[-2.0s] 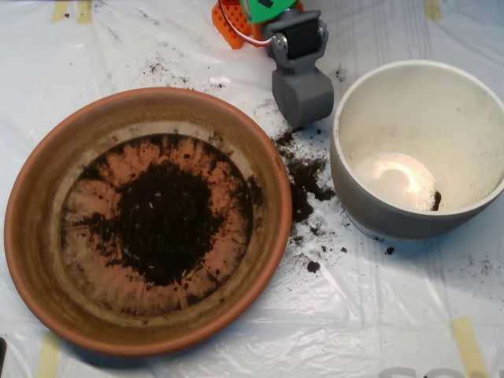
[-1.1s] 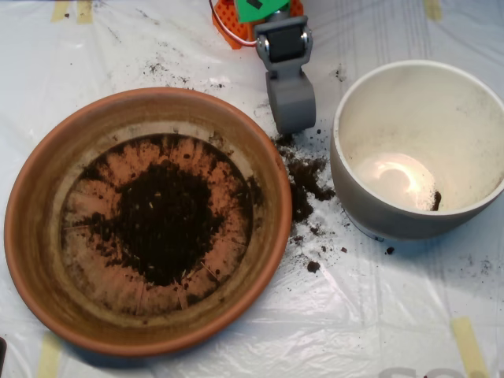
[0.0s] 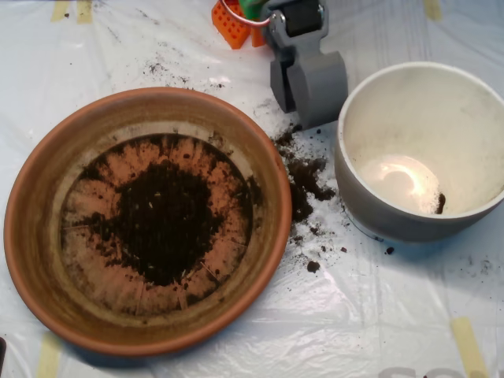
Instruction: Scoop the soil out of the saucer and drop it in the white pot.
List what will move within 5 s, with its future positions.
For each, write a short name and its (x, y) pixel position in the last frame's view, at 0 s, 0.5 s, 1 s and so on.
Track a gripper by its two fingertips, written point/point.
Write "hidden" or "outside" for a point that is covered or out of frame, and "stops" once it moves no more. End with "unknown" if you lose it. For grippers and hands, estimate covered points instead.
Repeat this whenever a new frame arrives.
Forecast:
gripper: (320, 108)/(307, 110) (300, 90)/(286, 100) (237, 92)/(240, 98) (175, 153)/(191, 128) (187, 184)/(199, 132) (183, 206)/(193, 150) (181, 228)/(190, 179) (187, 225)/(191, 186) (185, 229)/(185, 226) (190, 233)/(190, 232) (225, 185)/(225, 184)

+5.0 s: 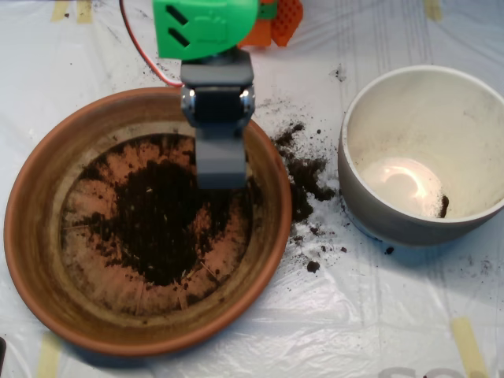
gripper: (220, 189)/(219, 188) (337, 143)/(336, 143) (470, 149)/(468, 149) (461, 161)/(412, 146) (458, 150)/(396, 130) (360, 157)/(330, 129) (208, 174)/(213, 145) (168, 190)/(184, 162) (185, 182)/(202, 139) (175, 208)/(196, 151) (180, 216)/(198, 150)

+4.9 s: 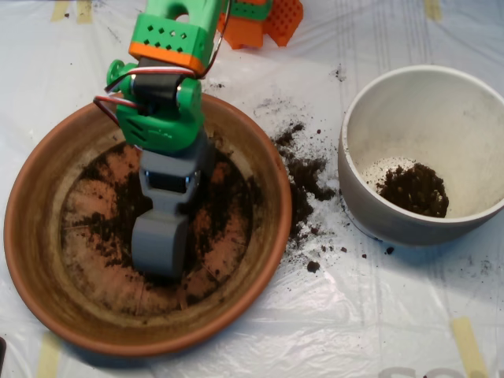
gripper: (178, 215)/(198, 150) (180, 217)/(194, 153) (170, 228)/(177, 204) (174, 226)/(174, 225) (188, 222)/(188, 222) (232, 191)/(232, 191) (326, 134)/(326, 133) (449, 116)/(447, 116) (452, 132)/(415, 121) (447, 124)/(384, 106) (330, 138)/(300, 119)

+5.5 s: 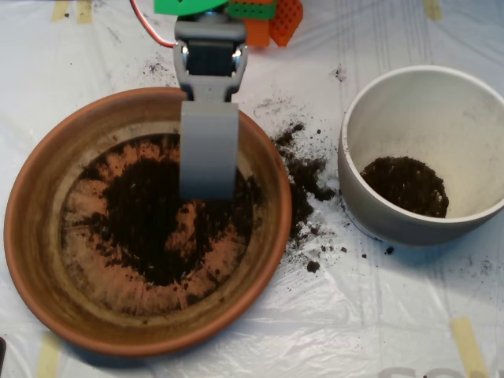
gripper: (204, 159)/(201, 130) (144, 169)/(170, 132) (160, 190)/(183, 134) (156, 210)/(175, 155) (151, 217)/(153, 212) (157, 217)/(157, 216) (217, 174)/(217, 174) (347, 121)/(347, 120) (448, 119)/(448, 119) (456, 129)/(411, 121) (442, 137)/(390, 124)

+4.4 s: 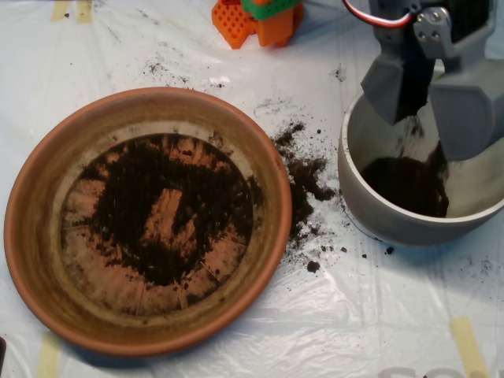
gripper: (455, 131)/(415, 123) (448, 130)/(395, 118) (428, 147)/(377, 130) (433, 142)/(377, 123) (315, 137)/(285, 120) (204, 174)/(204, 144) (142, 175)/(168, 138) (135, 196)/(165, 149) (127, 203)/(150, 163) (117, 207)/(118, 206) (152, 209)/(152, 209)

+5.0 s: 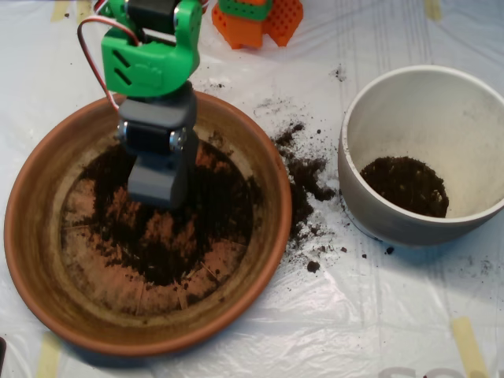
gripper: (152, 209)/(152, 209) (211, 170)/(211, 169) (389, 109)/(388, 109) (468, 112)/(436, 110) (459, 111)/(401, 106) (407, 132)/(355, 116) (230, 168)/(232, 131) (196, 181)/(209, 128) (183, 196)/(203, 123) (172, 206)/(192, 127) (167, 214)/(183, 149)

